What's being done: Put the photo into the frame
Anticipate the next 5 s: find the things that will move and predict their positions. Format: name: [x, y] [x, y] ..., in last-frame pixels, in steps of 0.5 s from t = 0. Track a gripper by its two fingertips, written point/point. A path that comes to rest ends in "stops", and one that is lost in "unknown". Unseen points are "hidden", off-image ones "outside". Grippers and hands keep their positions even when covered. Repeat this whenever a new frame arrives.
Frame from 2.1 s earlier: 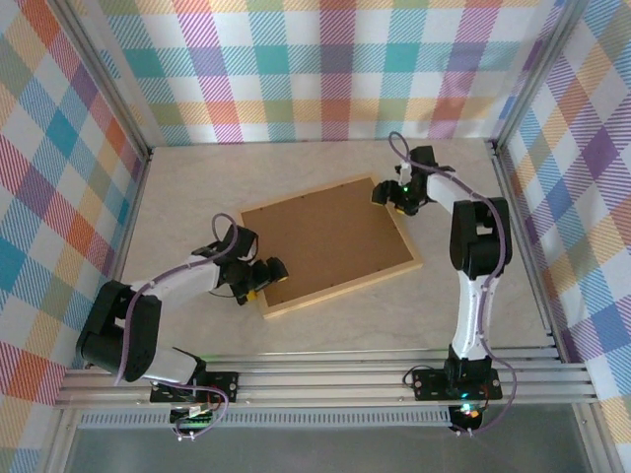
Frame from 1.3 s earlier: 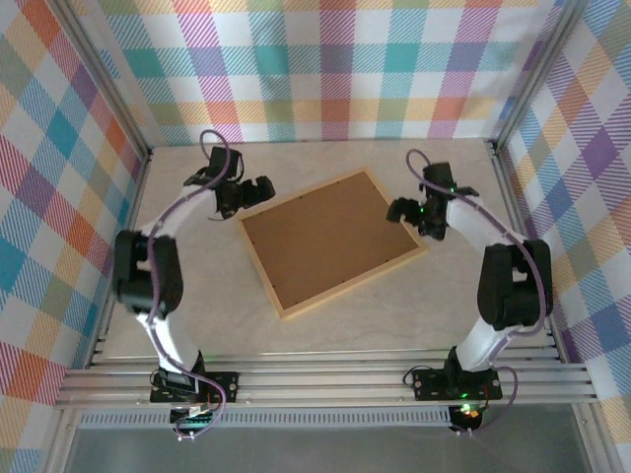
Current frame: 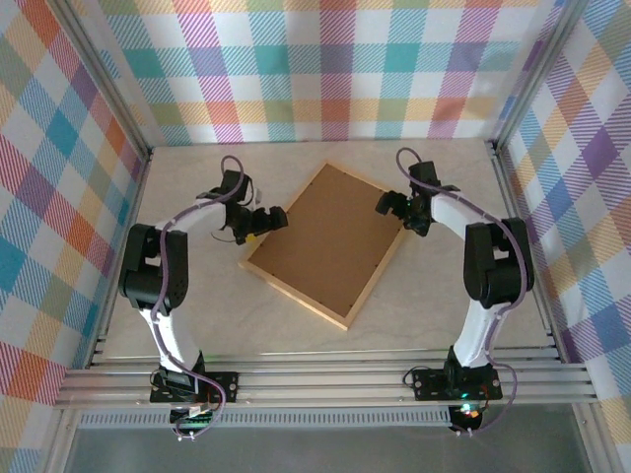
wooden picture frame: [333, 236] [347, 237] [347, 235] stops
robot's left gripper: [259, 237]/[285, 227] [280, 263]/[307, 253] [283, 264]/[310, 251] [258, 248]/[281, 229] [246, 261]/[266, 240] [245, 261]/[264, 239] [245, 259]/[264, 237] [247, 259]/[265, 237] [249, 260]/[267, 238] [249, 262]/[267, 240] [254, 264]/[271, 240]
robot's right gripper: [381, 211]/[408, 226] [380, 191]/[406, 204] [374, 178]/[400, 188] [356, 204]/[379, 202] [302, 278]/[315, 260] [304, 308]/[305, 283] [307, 309]/[306, 286] [307, 307]/[305, 291] [306, 301]/[305, 299] [305, 298]/[304, 298] [307, 294]/[307, 293]

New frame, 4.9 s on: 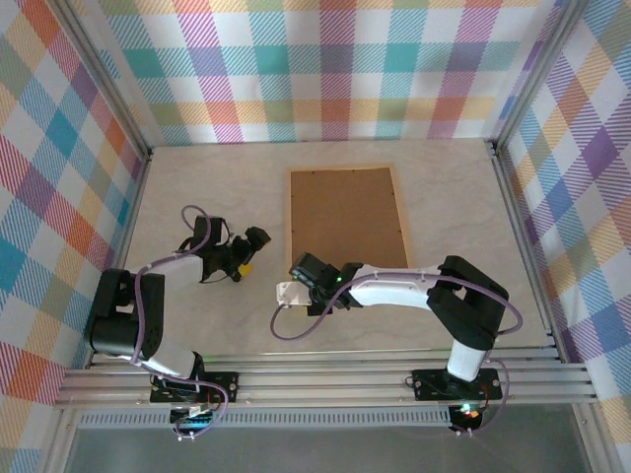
wooden picture frame: [346, 232] [346, 230] [346, 230] [346, 230] [347, 228] [348, 223] [345, 220] [345, 216] stops
robot's left gripper: [252, 265]/[269, 242] [265, 261]/[281, 237] [279, 261]/[293, 240] [293, 257]/[304, 239] [295, 255]/[302, 245] [297, 247]/[298, 244] [296, 246]/[300, 241] [301, 242]/[305, 237] [302, 240]/[306, 235] [301, 237]/[305, 231] [295, 238]/[311, 218]
robot's right gripper: [307, 296]/[307, 295] [307, 292]/[307, 291] [306, 290]/[306, 289] [306, 288]/[306, 287] [306, 286]/[306, 285] [307, 282]/[307, 281] [303, 290]/[310, 260] [308, 291]/[322, 257] [324, 284]/[335, 261] [326, 267]/[330, 259] [327, 267]/[330, 259]

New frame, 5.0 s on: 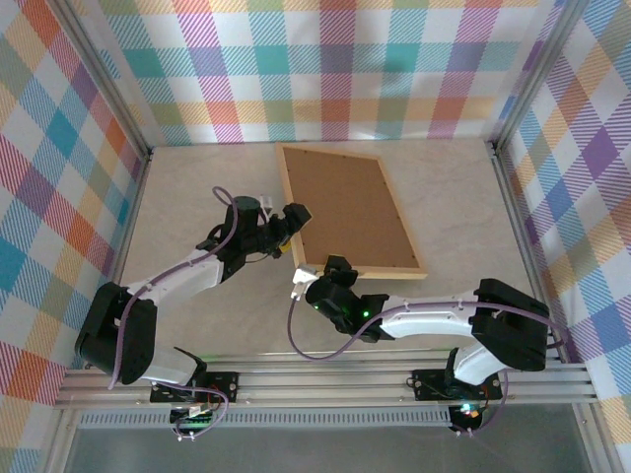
wooden picture frame: [344, 211] [348, 198] [372, 169] [400, 168] [388, 181] [376, 194] [370, 203] [368, 210] [366, 216] stops
robot's left gripper: [295, 238]/[311, 217] [252, 224]/[268, 201] [246, 232]/[261, 208] [255, 231]/[271, 208] [265, 235]/[281, 212] [267, 237]/[283, 214] [268, 239]/[284, 215] [269, 240]/[285, 217] [269, 243]/[286, 220] [270, 253]/[287, 230] [265, 253]/[286, 232]
robot's right gripper: [327, 267]/[330, 259] [330, 246]/[336, 238] [357, 207]/[368, 203] [398, 202]/[408, 203] [416, 222]/[423, 227] [411, 238]/[416, 245] [407, 264]/[410, 271] [406, 272]/[409, 279] [397, 258]/[413, 287] [389, 246]/[419, 263] [391, 218]/[423, 217]

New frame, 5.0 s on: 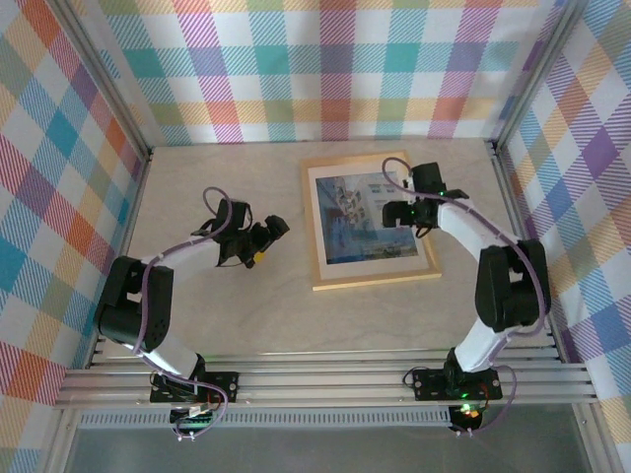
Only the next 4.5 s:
wooden picture frame: [366, 219] [366, 219] [365, 219] [357, 220] [335, 224] stops
robot's left gripper: [265, 253]/[286, 232] [260, 249]/[283, 229] [258, 249]/[281, 229] [251, 244]/[274, 223] [245, 244]/[267, 222] [218, 239]/[243, 218] [179, 240]/[211, 226] [179, 240]/[211, 229] [191, 245]/[224, 238] [192, 239]/[224, 233]
robot's right gripper: [391, 218]/[423, 217] [411, 205]/[431, 205] [413, 214]/[422, 214] [406, 218]/[414, 219] [385, 222]/[393, 223] [387, 210]/[418, 213] [420, 242]/[453, 247] [421, 229]/[454, 232] stops

